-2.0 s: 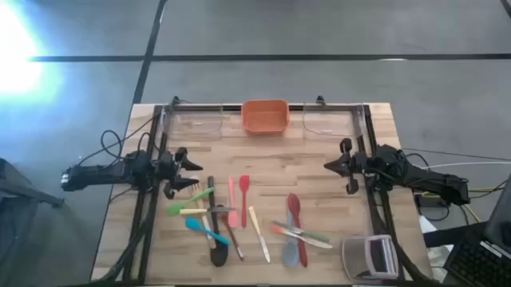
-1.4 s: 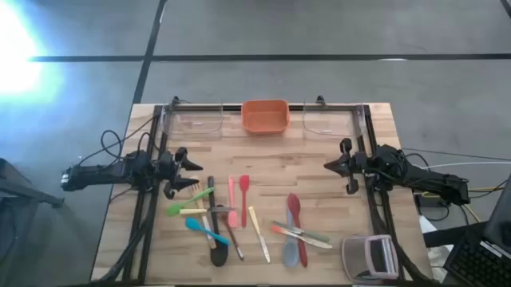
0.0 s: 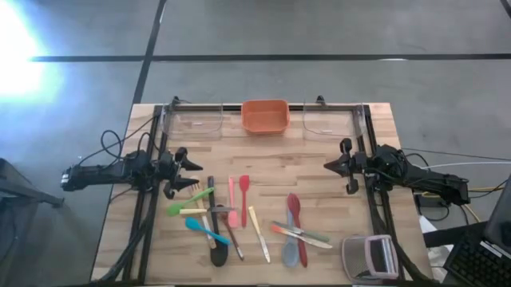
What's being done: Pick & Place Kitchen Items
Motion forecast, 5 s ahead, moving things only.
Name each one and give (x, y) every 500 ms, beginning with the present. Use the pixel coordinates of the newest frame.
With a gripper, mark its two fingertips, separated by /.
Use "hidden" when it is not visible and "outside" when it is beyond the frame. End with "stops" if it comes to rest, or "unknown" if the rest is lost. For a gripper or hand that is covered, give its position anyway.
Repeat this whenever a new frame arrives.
robot's left gripper: (206, 172)/(203, 183) (206, 172)/(203, 183) (206, 172)/(203, 183) (206, 172)/(203, 183) (206, 172)/(203, 180) (204, 178)/(200, 185) (206, 163)/(207, 171) (209, 162)/(211, 172) (213, 155)/(216, 167) (205, 156)/(209, 168) (204, 180)/(207, 193)
robot's right gripper: (324, 166)/(324, 166) (334, 158)/(334, 158) (335, 155)/(335, 155) (312, 156)/(312, 156) (298, 172)/(298, 171) (293, 173)/(293, 173) (304, 170)/(304, 170) (312, 167)/(312, 167) (318, 171)/(318, 171) stops

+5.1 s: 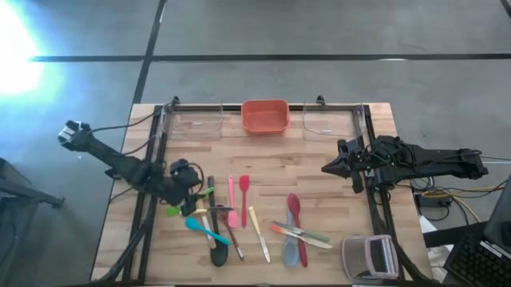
knife with cream handle: (208, 210) (208, 210) (208, 210) (208, 210) (208, 210) (208, 210) (207, 210) (204, 209) (204, 200) (211, 183) (221, 167)
robot's left gripper: (203, 183)/(206, 196) (202, 198)/(205, 210) (204, 202)/(207, 215) (205, 205)/(208, 217) (206, 204)/(209, 217) (207, 204)/(210, 216) (209, 209)/(210, 211) (207, 208)/(207, 210) (212, 201)/(213, 203) (218, 180)/(219, 183) (233, 162)/(234, 164)

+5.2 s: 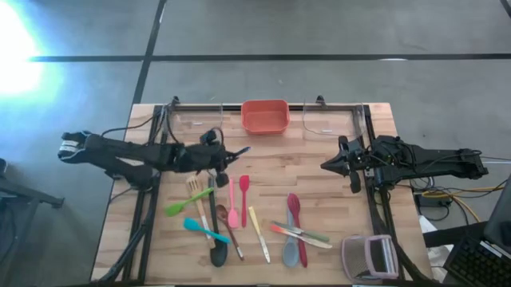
knife with cream handle: (224, 160) (239, 140) (255, 119) (265, 103) (265, 104) (264, 105) (264, 106) (264, 107) (265, 109) stops
robot's left gripper: (237, 154)/(238, 157) (245, 136)/(246, 138) (261, 115)/(262, 117) (269, 103)/(270, 104) (268, 103)/(269, 105) (268, 107)/(269, 108) (267, 104)/(268, 106) (266, 109)/(267, 111) stops

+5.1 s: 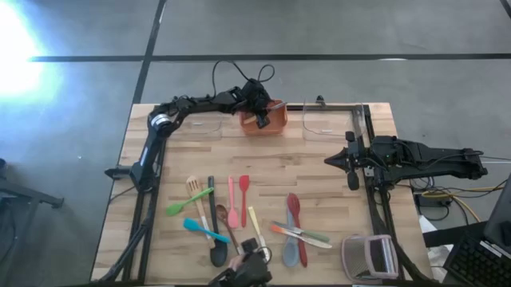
robot's left gripper: (266, 107)/(269, 112) (265, 103)/(267, 109) (257, 109)/(259, 116) (231, 123)/(233, 131) (201, 146)/(204, 154) (184, 171)/(188, 178) (189, 186)/(192, 192) (185, 192)/(189, 198) (186, 198)/(190, 203) (187, 200)/(191, 205) (187, 200)/(188, 201)

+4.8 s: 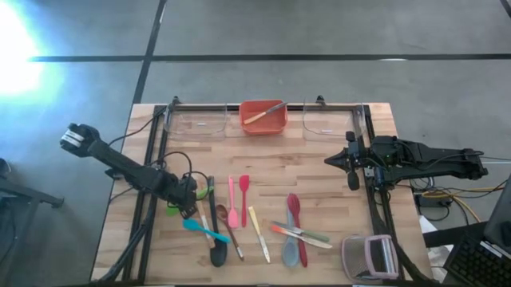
green silicone spatula: (188, 201) (188, 199) (188, 199) (194, 188) (199, 160) (197, 134) (196, 124) (194, 115) (199, 121) (201, 126) (203, 128)
robot's left gripper: (187, 200)/(189, 203) (187, 200)/(188, 201) (189, 201)/(190, 202) (195, 190)/(196, 191) (203, 155)/(204, 157) (196, 123)/(197, 124) (196, 111)/(197, 112) (193, 117)/(193, 118) (195, 123)/(196, 124) (200, 129)/(200, 130) (202, 128)/(203, 132)

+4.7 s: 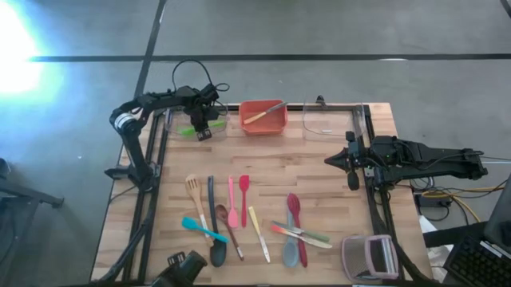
robot's left gripper: (202, 130)/(202, 132) (201, 127)/(203, 132) (191, 120)/(193, 127) (200, 111)/(204, 117) (220, 117)/(223, 124) (222, 146)/(224, 154) (214, 157)/(215, 166) (210, 160)/(211, 168) (210, 160)/(211, 168) (212, 169)/(212, 178) (225, 188)/(222, 197)
robot's right gripper: (324, 162)/(324, 162) (324, 162)/(324, 162) (324, 162)/(324, 162) (324, 162)/(324, 162) (325, 162)/(325, 162) (325, 163)/(325, 163) (324, 159)/(324, 159) (314, 154)/(314, 154) (296, 167)/(296, 167) stops

